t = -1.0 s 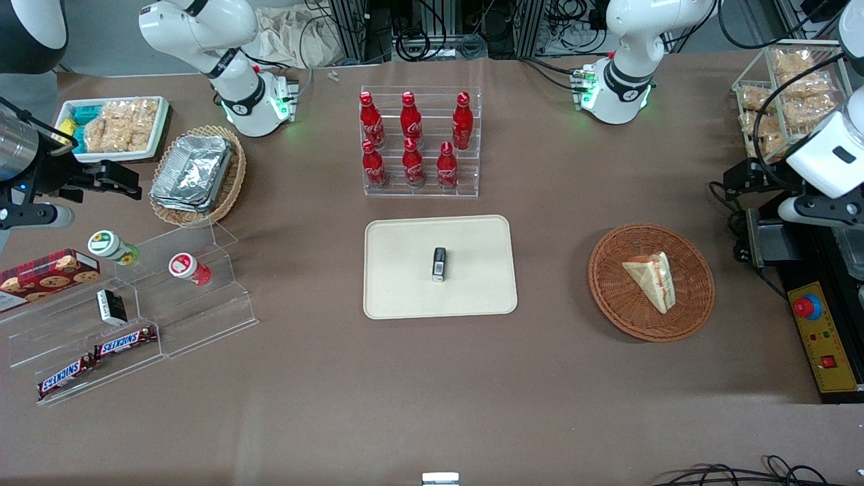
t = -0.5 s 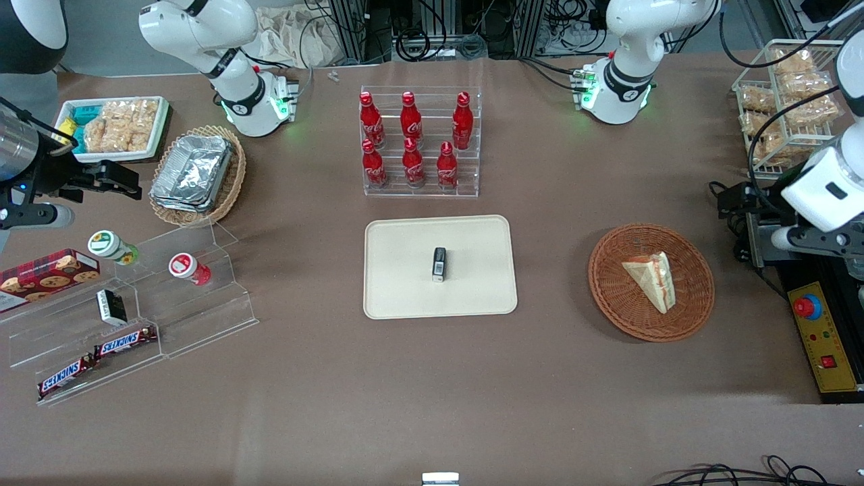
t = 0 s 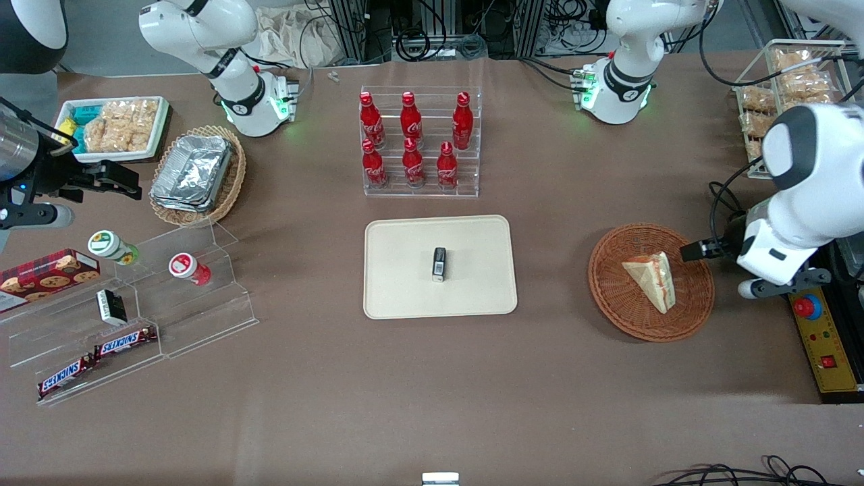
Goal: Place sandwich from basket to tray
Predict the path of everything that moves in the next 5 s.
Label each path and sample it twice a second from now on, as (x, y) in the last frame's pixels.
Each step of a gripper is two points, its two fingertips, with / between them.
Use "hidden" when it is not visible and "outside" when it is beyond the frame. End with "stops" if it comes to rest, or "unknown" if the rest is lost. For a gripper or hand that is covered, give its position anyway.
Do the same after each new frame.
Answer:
triangular wrapped sandwich: (652, 279) (652, 279) (652, 281) (652, 283) (688, 259) (678, 228) (520, 254) hidden hidden hidden (490, 271)
gripper: (686, 264)/(728, 255) (652, 281)/(685, 266) (644, 282)/(673, 266) (639, 285)/(654, 275) (672, 267)/(682, 262) (660, 219)/(671, 217) (513, 244)/(522, 244) (482, 258)/(490, 257) (481, 260)/(493, 260) (474, 270)/(511, 269) (545, 249)/(593, 249)

